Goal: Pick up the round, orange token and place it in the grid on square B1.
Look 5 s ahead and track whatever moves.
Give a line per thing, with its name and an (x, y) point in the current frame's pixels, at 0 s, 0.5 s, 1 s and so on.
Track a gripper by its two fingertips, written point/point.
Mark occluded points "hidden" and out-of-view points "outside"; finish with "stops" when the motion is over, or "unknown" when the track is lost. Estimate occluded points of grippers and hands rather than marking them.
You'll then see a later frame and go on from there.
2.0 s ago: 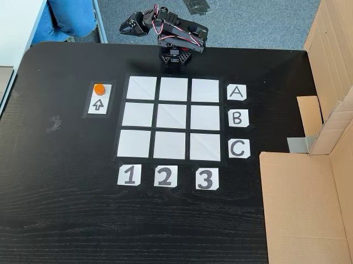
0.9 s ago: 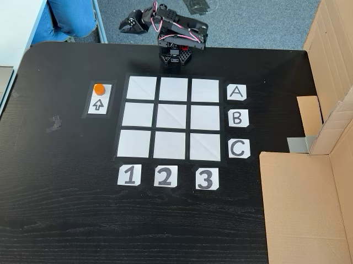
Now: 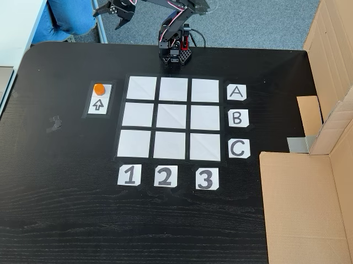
round orange token: (99, 89) (99, 89) (99, 89) (99, 89) (99, 89) (99, 89) (99, 89) (99, 89) (99, 89) (99, 88) (99, 82)
gripper: (115, 29)/(117, 17) (114, 39)/(114, 25) (103, 47)/(101, 33) (105, 61)/(99, 46) (104, 73)/(96, 59) (109, 81)/(100, 68) (109, 83)/(100, 70) (109, 85)/(100, 72) (108, 87)/(99, 74) (107, 89)/(103, 83) (101, 79)/(98, 75)

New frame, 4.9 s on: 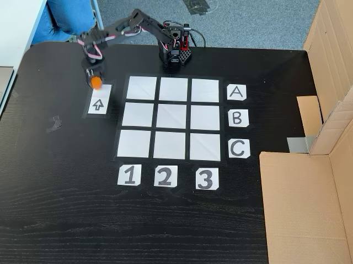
round orange token: (97, 82) (108, 79) (120, 75) (126, 83) (130, 93) (135, 104) (136, 107) stops
gripper: (104, 84)/(102, 80) (98, 63)/(95, 59) (121, 72)/(116, 69) (137, 87)/(131, 84) (138, 100)/(133, 96) (141, 103)/(136, 100) (141, 105)/(136, 102) (142, 105)/(129, 97) (140, 94)/(123, 83) (106, 48)/(103, 35) (120, 33)/(120, 33)

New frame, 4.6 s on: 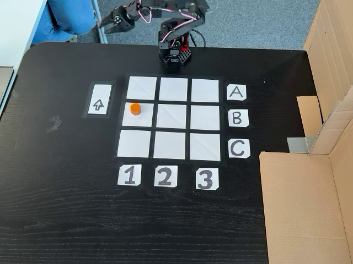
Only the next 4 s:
gripper: (104, 37)/(103, 31) (119, 31)/(119, 31) stops

